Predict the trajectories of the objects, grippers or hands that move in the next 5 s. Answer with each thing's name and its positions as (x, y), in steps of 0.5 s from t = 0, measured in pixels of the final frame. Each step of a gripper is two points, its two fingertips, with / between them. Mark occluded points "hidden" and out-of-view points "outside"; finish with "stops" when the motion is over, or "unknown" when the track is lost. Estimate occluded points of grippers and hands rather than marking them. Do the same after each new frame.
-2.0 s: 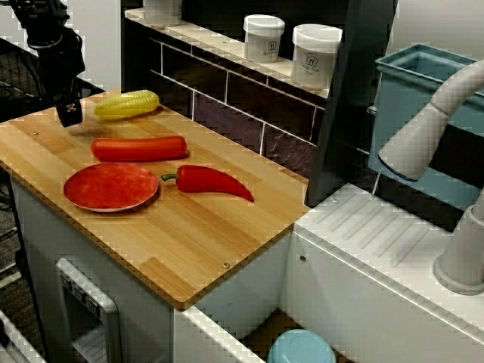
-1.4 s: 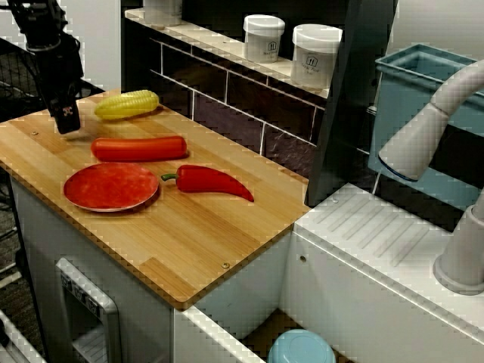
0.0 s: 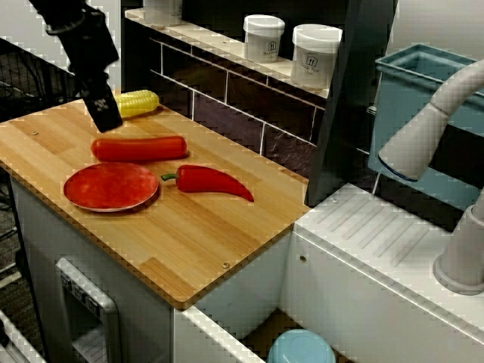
red sausage: (139, 149) (139, 149) (139, 148) (134, 140) (125, 126) (101, 99) (76, 71) (61, 46) (79, 49) (83, 42) (96, 39)
red plate: (111, 186) (111, 182) (111, 177) (117, 177) (128, 179) stops
black robot gripper: (110, 128)/(108, 107) (120, 142)/(118, 122) (130, 157)/(127, 138) (129, 154)/(126, 136) (122, 138)/(119, 123) (96, 110)/(94, 95) (70, 82)/(70, 67) (55, 56)/(54, 41) (72, 58)/(71, 44) (75, 52)/(74, 37) (87, 51)/(86, 36)

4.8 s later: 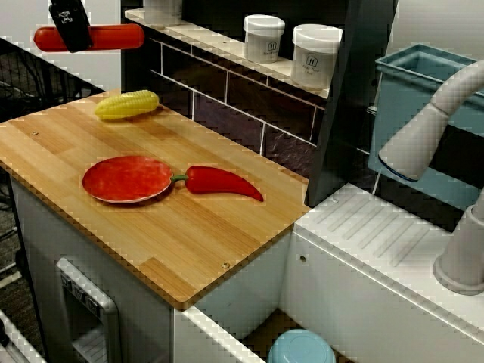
red sausage: (89, 38) (108, 44) (132, 59) (158, 82) (188, 110) (198, 141) (191, 174) (182, 205) (180, 210) (179, 211) (180, 214)
black robot gripper: (79, 48)/(79, 33) (98, 57)/(98, 41) (122, 73)/(121, 56) (147, 97)/(146, 79) (176, 125)/(175, 105) (186, 157)/(185, 136) (178, 190)/(178, 169) (170, 223)/(171, 201) (168, 227)/(169, 205) (168, 228)/(169, 206) (170, 228)/(173, 202)

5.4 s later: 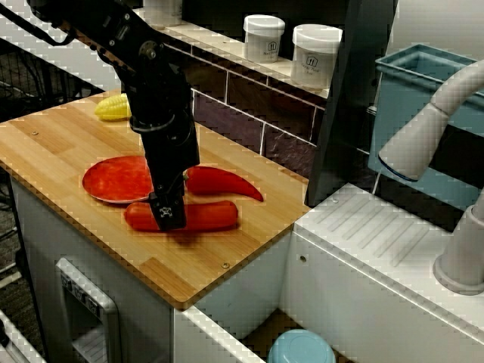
black robot gripper: (172, 228)/(176, 197) (170, 178)/(172, 149) (165, 132)/(167, 104) (160, 89)/(162, 64) (156, 56)/(158, 33) (154, 49)/(156, 27) (152, 48)/(154, 25) (150, 42)/(150, 21) (148, 35)/(148, 14) (147, 32)/(147, 12) (147, 46)/(147, 25)

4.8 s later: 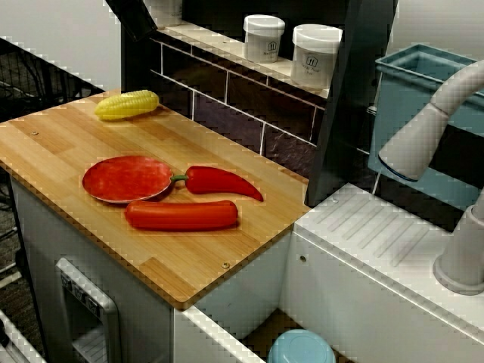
red chili pepper: (218, 182) (218, 182) (218, 182) (218, 182) (218, 182) (212, 180) (206, 177) (201, 174) (187, 144) (171, 107) (151, 82)
black robot gripper: (146, 36)/(146, 15) (149, 61)/(149, 40) (159, 98)/(158, 75) (183, 139)/(182, 115) (211, 178)/(208, 155) (202, 180)/(199, 158) (192, 181)/(190, 161) (183, 182)/(181, 164) (167, 152)/(166, 135) (150, 113)/(149, 97) (130, 86)/(128, 71)

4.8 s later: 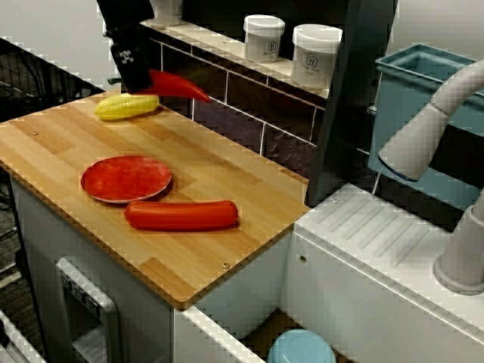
red chili pepper: (161, 85) (135, 78) (120, 100) (119, 123) (118, 147) (117, 159) (116, 163) (117, 173) stops
black robot gripper: (140, 90)/(138, 74) (114, 81)/(113, 65) (100, 101)/(100, 85) (97, 125)/(98, 108) (95, 148)/(95, 131) (95, 161)/(96, 143) (96, 165)/(100, 142) (98, 141)/(100, 118) (98, 132)/(98, 110) (123, 125)/(117, 105) (131, 108)/(120, 90)

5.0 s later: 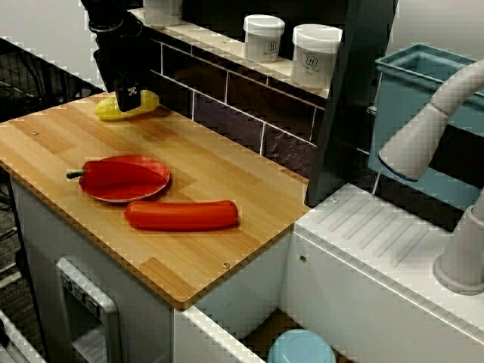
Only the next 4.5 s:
yellow corn cob: (128, 105) (128, 105) (128, 105) (128, 106) (123, 107) (104, 109) (85, 112) (68, 117) (50, 122) (33, 127)
black robot gripper: (131, 108)/(120, 90) (127, 106)/(116, 89) (126, 108)/(114, 92) (131, 117)/(121, 101) (125, 119)/(117, 104) (105, 122)/(99, 107) (86, 124)/(81, 109) (67, 129)/(62, 113) (49, 134)/(44, 118) (30, 139)/(26, 123)

